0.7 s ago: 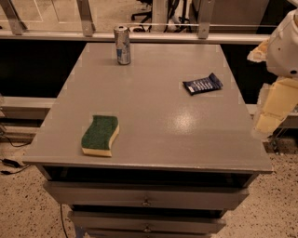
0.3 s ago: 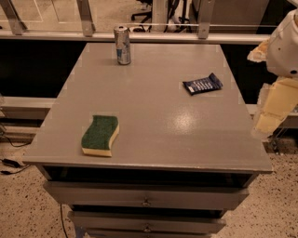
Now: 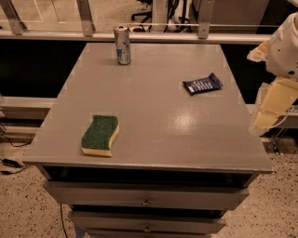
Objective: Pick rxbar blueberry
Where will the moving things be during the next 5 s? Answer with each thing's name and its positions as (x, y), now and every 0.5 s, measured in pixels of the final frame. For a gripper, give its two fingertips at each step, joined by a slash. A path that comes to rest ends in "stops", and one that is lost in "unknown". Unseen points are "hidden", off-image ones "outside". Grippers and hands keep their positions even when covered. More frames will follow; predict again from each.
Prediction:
dark blue RXBAR packet: (203, 85) (203, 85) (203, 85) (203, 85) (203, 85) (203, 85) (203, 85) (198, 86) (195, 87) (193, 86) (191, 80)
robot gripper: (254, 132)/(249, 57) (244, 115)/(250, 54) (234, 103)/(246, 55) (224, 93)/(239, 58) (217, 90)/(234, 61) (211, 91)/(225, 67) (207, 89)/(214, 74) (206, 85)/(210, 77) (206, 83)/(207, 77) (205, 77)/(205, 73) (202, 65)/(202, 60)

